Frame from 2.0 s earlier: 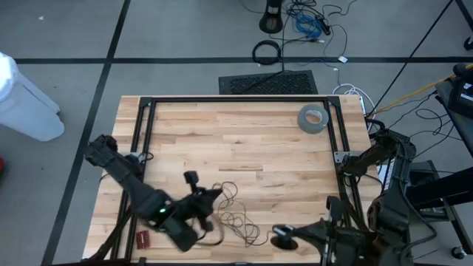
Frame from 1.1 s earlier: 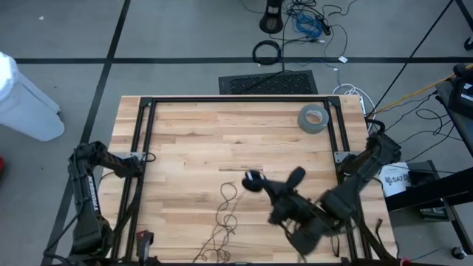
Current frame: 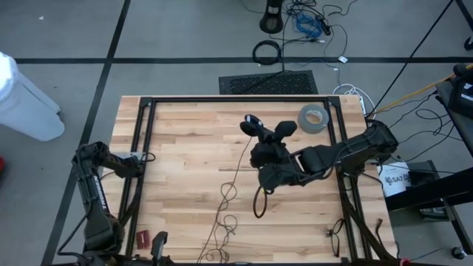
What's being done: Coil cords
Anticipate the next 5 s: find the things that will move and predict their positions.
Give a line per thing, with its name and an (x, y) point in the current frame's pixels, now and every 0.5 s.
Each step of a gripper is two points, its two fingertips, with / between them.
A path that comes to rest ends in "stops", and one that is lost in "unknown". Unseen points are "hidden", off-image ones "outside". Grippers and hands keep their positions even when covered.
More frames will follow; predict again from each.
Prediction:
thin dark cord: (225, 214) (228, 214) (230, 214) (231, 202) (233, 189) (225, 174) (220, 174) (212, 178) (207, 181) (206, 184) (208, 191)
black spool: (251, 126) (256, 127) (263, 149) (274, 180) (285, 211) (276, 214) (259, 194) (258, 170) (259, 152) (261, 130) (264, 108)
robot's left gripper: outside outside (231, 224)/(231, 224) (226, 175)/(226, 176) (212, 128)/(212, 129) (198, 111)/(198, 112) (198, 130)/(198, 130) (188, 145)/(188, 145) (174, 163)/(174, 163) (162, 173)/(162, 174) (178, 211)/(178, 212)
robot's right gripper: (257, 125)/(257, 125) (265, 126)/(265, 126) (274, 147)/(274, 147) (287, 183)/(287, 183) (295, 204)/(295, 204) (287, 210)/(287, 210) (269, 191)/(269, 191) (263, 170)/(263, 170) (264, 150)/(264, 150) (266, 130)/(266, 130) (269, 106)/(269, 106)

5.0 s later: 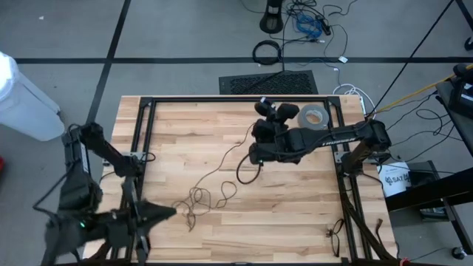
thin dark cord: (208, 191) (211, 194) (219, 191) (220, 190) (221, 192) (221, 192) (221, 193) (221, 195) (221, 198) (223, 201) (225, 202)
black spool: (264, 108) (276, 91) (262, 104) (263, 127) (267, 131) (264, 134) stops
robot's left gripper: (178, 211)/(178, 212) (194, 239)/(194, 240) (212, 210)/(213, 210) (214, 181)/(214, 182) (216, 166)/(220, 174) (223, 178)/(225, 187) (223, 183)/(222, 199) (205, 186)/(201, 203) (192, 169)/(191, 186) (206, 161)/(206, 178) (249, 170)/(253, 186)
robot's right gripper: (269, 106)/(269, 106) (279, 90)/(279, 90) (267, 104)/(267, 104) (272, 127)/(272, 127) (274, 127)/(274, 127) (271, 130)/(271, 130) (273, 132)/(273, 132) stops

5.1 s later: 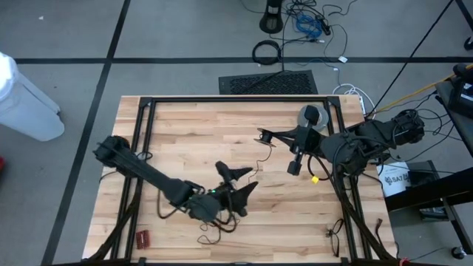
black spool: (265, 137) (266, 140) (266, 140) (266, 140) (267, 141) (267, 142) (263, 153) (259, 167) (256, 181) (250, 167) (241, 139)
robot's left gripper: (253, 168)/(258, 182) (260, 162)/(266, 171) (259, 162)/(263, 167) (258, 159)/(261, 164) (259, 154)/(262, 158) (258, 160)/(259, 161) (253, 157)/(254, 157) (235, 151)/(235, 151) (226, 166)/(226, 166) (227, 191)/(227, 191) (233, 198)/(233, 198)
robot's right gripper: (273, 135)/(273, 135) (274, 136)/(274, 136) (274, 137)/(274, 137) (274, 137)/(274, 137) (274, 138)/(274, 138) (274, 138)/(274, 138) (272, 144)/(272, 144) (268, 167)/(268, 167) (265, 184)/(265, 184) (255, 162)/(255, 162) (251, 133)/(251, 133)

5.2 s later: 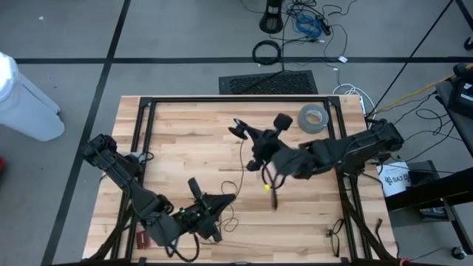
black spool: (239, 130) (248, 145) (257, 160) (260, 161) (256, 142) (251, 123) (245, 123) (245, 147) (254, 172) (264, 183) (269, 191)
robot's left gripper: (235, 195)/(235, 195) (239, 172)/(239, 172) (224, 166)/(224, 166) (216, 182)/(217, 182) (224, 201)/(224, 201) (227, 207)/(227, 207) (229, 210)/(229, 210) (229, 191)/(229, 191) (222, 182)/(222, 182) (229, 190)/(229, 190) (228, 176)/(228, 176)
robot's right gripper: (247, 127)/(247, 127) (245, 145)/(245, 145) (264, 169)/(264, 169) (268, 154)/(268, 154) (271, 122)/(271, 122) (265, 113)/(265, 113) (252, 117)/(252, 117) (253, 145)/(253, 145) (268, 167)/(268, 167) (276, 181)/(276, 181) (279, 188)/(279, 188)

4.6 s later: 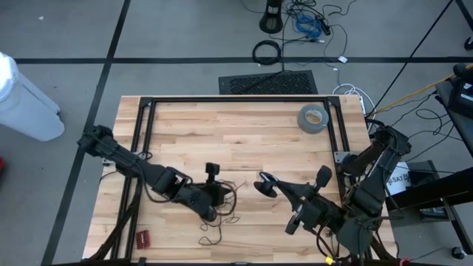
black spool: (266, 185) (270, 192) (273, 199) (276, 206) (275, 209) (275, 211) stops
robot's left gripper: (230, 189)/(230, 189) (224, 170)/(224, 170) (212, 164)/(213, 166) (213, 161)/(215, 168) (229, 181)/(230, 188) (240, 201)/(239, 210) (246, 207)/(245, 216) (250, 206)/(249, 216) (251, 205)/(249, 223) (255, 209)/(253, 226) (257, 202)/(256, 220)
robot's right gripper: (277, 181)/(277, 181) (282, 193)/(282, 193) (287, 202)/(287, 202) (287, 201)/(287, 201) (286, 203)/(286, 203) (286, 205)/(286, 205) stops

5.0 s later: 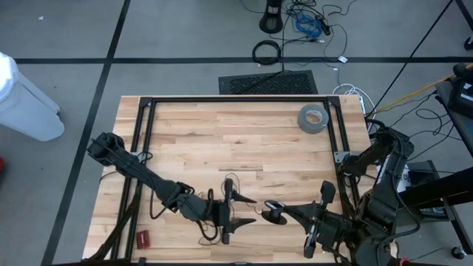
black spool: (274, 214) (274, 214) (274, 214) (274, 214) (274, 214) (274, 214) (274, 213) (266, 202) (259, 191) (257, 194) (256, 197)
robot's left gripper: (257, 202)/(256, 220) (258, 202)/(257, 219) (258, 204)/(257, 217) (258, 203)/(258, 217) (258, 204)/(258, 214) (257, 204)/(257, 209) (251, 202)/(251, 202) (236, 209)/(236, 210) (239, 216)/(239, 216) (243, 202)/(243, 202) (247, 202)/(247, 202)
robot's right gripper: (284, 207)/(284, 207) (284, 207)/(284, 207) (284, 207)/(284, 207) (284, 207)/(284, 207) (284, 207)/(284, 207) (284, 207)/(284, 207) (283, 207)/(283, 207) (271, 206)/(271, 206) (266, 191)/(266, 191) stops

